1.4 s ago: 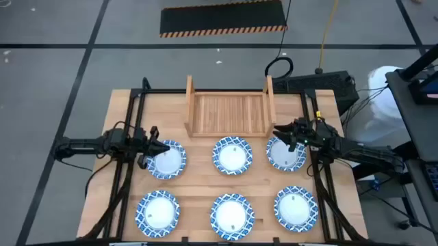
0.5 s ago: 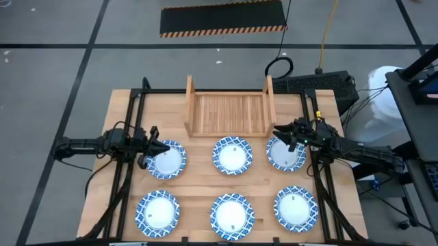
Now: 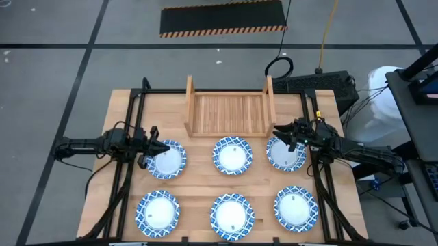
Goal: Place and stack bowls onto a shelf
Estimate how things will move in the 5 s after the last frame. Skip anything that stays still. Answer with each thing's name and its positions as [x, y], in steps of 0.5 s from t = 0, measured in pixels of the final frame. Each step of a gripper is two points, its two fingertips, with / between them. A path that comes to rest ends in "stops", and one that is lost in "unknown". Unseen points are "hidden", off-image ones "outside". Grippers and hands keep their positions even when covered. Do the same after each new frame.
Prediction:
robot's left gripper: [170, 149]/[170, 150] [170, 149]/[170, 150] [170, 149]/[170, 150] [170, 149]/[170, 150] [170, 149]/[170, 150] [167, 145]/[166, 146] [167, 145]/[166, 146] [164, 133]/[164, 133] [164, 126]/[164, 126] [168, 125]/[168, 125] [169, 125]/[169, 125]
robot's right gripper: [273, 133]/[274, 128] [273, 133]/[274, 128] [273, 131]/[275, 127] [274, 129]/[275, 124] [275, 127]/[276, 122] [276, 126]/[277, 121] [278, 125]/[278, 121] [283, 127]/[283, 126] [294, 129]/[294, 129] [292, 143]/[293, 140] [285, 153]/[286, 149]

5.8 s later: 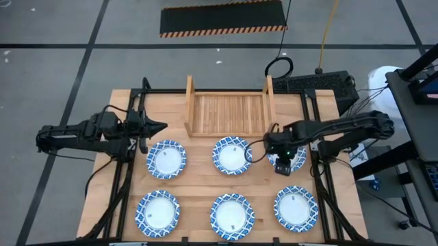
blue-rimmed paper bowl: [286, 152] [286, 152] [286, 152] [286, 152] [286, 151] [286, 152] [290, 150] [291, 137] [275, 112] [246, 89] [240, 94]
robot's right gripper: [279, 166]/[280, 162] [276, 170]/[277, 165] [275, 167]/[277, 163] [275, 167]/[278, 163] [277, 168]/[279, 164] [278, 166]/[278, 166] [280, 164]/[280, 164] [293, 152]/[293, 152] [277, 126]/[277, 126] [248, 108]/[248, 108] [242, 109]/[242, 109]

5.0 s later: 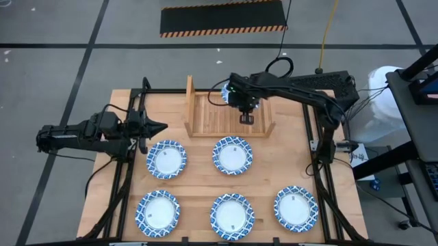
blue-rimmed paper bowl: [240, 94] [245, 98] [249, 101] stops
robot's right gripper: [242, 109]/[242, 109] [245, 107]/[245, 107] [250, 113]/[250, 113] [250, 116]/[250, 115] [251, 113]/[251, 109] [251, 114]/[251, 108] [250, 114]/[248, 107] [263, 114]/[262, 106] [285, 141]/[285, 133] [284, 165]/[283, 158] [264, 167]/[262, 159]

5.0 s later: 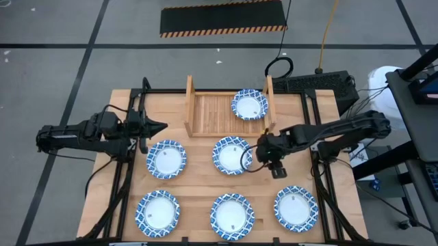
blue-rimmed paper bowl: [232, 155] [232, 155] [232, 155] [232, 155] [232, 155] [231, 154] [233, 151] [241, 141] [248, 137] [248, 133] [250, 128]
robot's right gripper: [264, 167]/[262, 159] [250, 172]/[247, 165] [246, 176]/[242, 169] [241, 172]/[237, 165] [242, 173]/[238, 167] [241, 169]/[240, 167] [240, 165]/[240, 165] [249, 152]/[249, 152] [256, 150]/[256, 150] [255, 144]/[255, 144] [255, 142]/[255, 142]

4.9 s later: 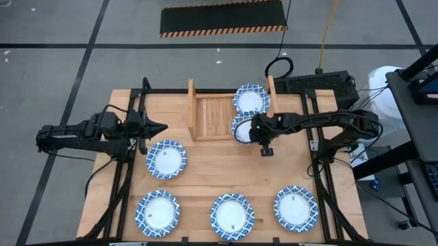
robot's left gripper: [169, 127]/[169, 127] [169, 127]/[169, 127] [169, 127]/[169, 127] [169, 127]/[169, 127] [169, 126]/[169, 127] [170, 144]/[169, 145] [178, 159]/[177, 161] stops
robot's right gripper: [255, 141]/[255, 141] [255, 141]/[255, 141] [256, 142]/[256, 138] [260, 140]/[259, 135] [269, 136]/[269, 131] [271, 134]/[271, 129] [280, 149]/[280, 145] [299, 171]/[299, 168] [301, 178]/[301, 175] [294, 185]/[293, 181] [295, 188]/[294, 185]

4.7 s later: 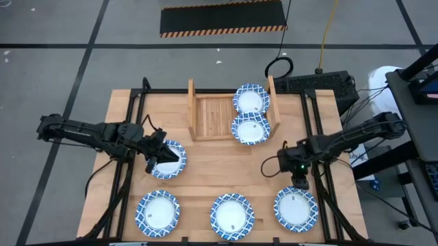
blue-rimmed paper bowl: [296, 208] [296, 208] [299, 214] [302, 220] [303, 221] [302, 221] [298, 222] [289, 218] [267, 189] [250, 148] [243, 114]
robot's right gripper: [294, 188]/[294, 184] [292, 188]/[292, 184] [292, 195]/[292, 192] [293, 201]/[292, 198] [293, 201]/[293, 198] [296, 204]/[295, 201] [291, 203]/[291, 203] [284, 200]/[284, 200] [269, 170]/[269, 170] [258, 133]/[258, 133] [252, 99]/[252, 99]

